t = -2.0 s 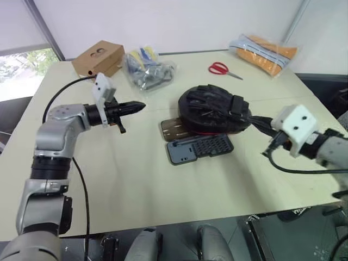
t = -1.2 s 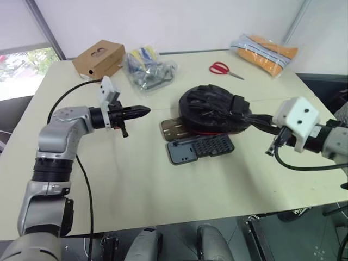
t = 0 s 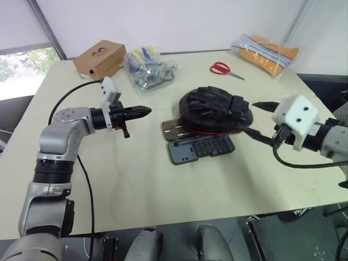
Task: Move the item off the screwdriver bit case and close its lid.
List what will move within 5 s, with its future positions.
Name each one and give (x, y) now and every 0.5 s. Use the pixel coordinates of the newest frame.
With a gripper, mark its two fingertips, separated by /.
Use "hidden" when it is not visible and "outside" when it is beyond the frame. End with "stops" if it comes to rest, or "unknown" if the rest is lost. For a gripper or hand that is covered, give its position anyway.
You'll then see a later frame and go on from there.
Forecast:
black and red punching mitt: (216, 110) (214, 110) (212, 110) (216, 106) (257, 94) (314, 85) (314, 100) (315, 115) (315, 121) (315, 121) (312, 120)
left gripper: (152, 109)/(152, 110) (156, 112)/(156, 113) (154, 115)/(154, 116) (153, 113)/(153, 114) (152, 112)/(152, 113) (154, 111)/(154, 112) (155, 112)/(155, 113) (156, 113)/(156, 114) (156, 117)/(156, 118) stops
right gripper: (240, 127)/(252, 104) (227, 108)/(248, 88) (223, 121)/(239, 105) (227, 116)/(236, 112) (261, 104)/(269, 102) (299, 90)/(313, 91) (280, 92)/(307, 94) (262, 93)/(300, 97) (226, 97)/(262, 93) (201, 114)/(229, 108) (204, 121)/(218, 125)

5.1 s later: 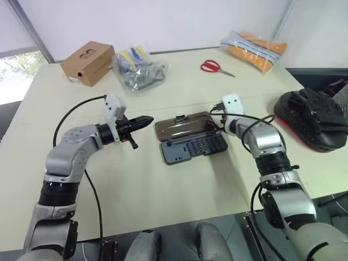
screwdriver bit case with translucent lid: (191, 138) (196, 139) (196, 145) (193, 146) (192, 148) (193, 148) (195, 150) (195, 161) (195, 164) (194, 167) (194, 167)
left gripper: (154, 118)/(154, 119) (153, 118)/(153, 119) (152, 117)/(152, 118) (154, 116)/(154, 117) (155, 115)/(155, 116) (156, 115)/(156, 116) (156, 115)/(156, 116) (156, 116)/(156, 117) (157, 116)/(157, 117) (157, 117)/(157, 118) (161, 127)/(161, 128)
right gripper: (206, 122)/(217, 128) (209, 125)/(212, 126) (210, 127)/(213, 128) (211, 124)/(213, 125) (211, 123)/(213, 125) (207, 127)/(210, 135) (208, 128)/(210, 131) (209, 138)/(212, 140) (209, 142)/(212, 143) (208, 145)/(212, 147) (203, 141)/(215, 148)

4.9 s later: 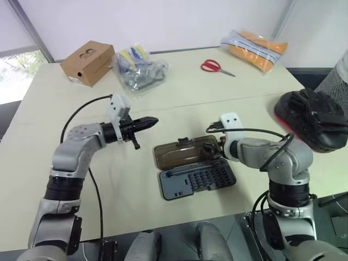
black and red punching mitt: (310, 120) (310, 120) (310, 120) (310, 120) (310, 120) (312, 121) (312, 121) (308, 122) (304, 122) stops
left gripper: (158, 119)/(158, 120) (172, 157)/(172, 159) (179, 182)/(179, 184) (179, 181)/(179, 183) (178, 180)/(178, 182) (177, 181)/(177, 182) (177, 181)/(177, 182) (174, 181)/(174, 182) stops
right gripper: (203, 145)/(214, 152) (203, 126)/(220, 133) (198, 117)/(219, 115) (198, 128)/(212, 117) (196, 138)/(205, 120) (194, 143)/(202, 125) (191, 142)/(198, 128) (190, 141)/(194, 136) (188, 142)/(192, 137) (188, 142)/(192, 136) (189, 145)/(194, 128)

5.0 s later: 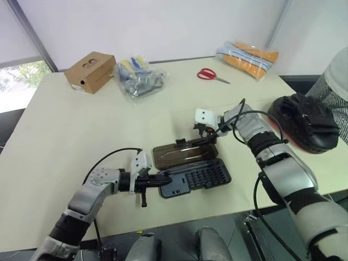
black and red punching mitt: (303, 123) (301, 123) (300, 123) (303, 122) (306, 121) (308, 120) (308, 120) (309, 121) (311, 121) (314, 122) (315, 124)
screwdriver bit case with translucent lid: (191, 167) (190, 167) (186, 165) (186, 164) (186, 164) (186, 163) (186, 162) (188, 163) (188, 162) (190, 168) (194, 176)
left gripper: (172, 179)/(172, 181) (171, 179)/(171, 181) (168, 179)/(168, 181) (156, 142)/(156, 144) (146, 125)/(146, 126) (151, 129)/(151, 130) (159, 142)/(159, 144) (162, 142)/(162, 144) (163, 144)/(163, 145) (169, 150)/(168, 152) (166, 183)/(165, 184)
right gripper: (189, 145)/(194, 128) (188, 142)/(191, 135) (190, 143)/(191, 141) (192, 144)/(193, 142) (192, 142)/(194, 140) (192, 139)/(194, 137) (193, 138)/(194, 136) (189, 140)/(191, 115) (204, 109)/(215, 78) (209, 114)/(222, 85) (209, 127)/(222, 102)

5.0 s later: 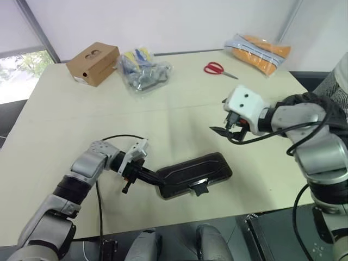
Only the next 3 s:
left gripper: (166, 183)/(165, 184) (175, 181)/(174, 182) (173, 169)/(173, 170) (182, 151)/(182, 152) (184, 155)/(184, 157) (186, 160)/(186, 161) (188, 163)/(187, 164)
right gripper: (209, 127)/(222, 102) (209, 130)/(222, 106) (205, 140)/(209, 134) (191, 187)/(194, 182) (191, 188)/(194, 184) (191, 189)/(193, 186) (191, 190)/(193, 188)

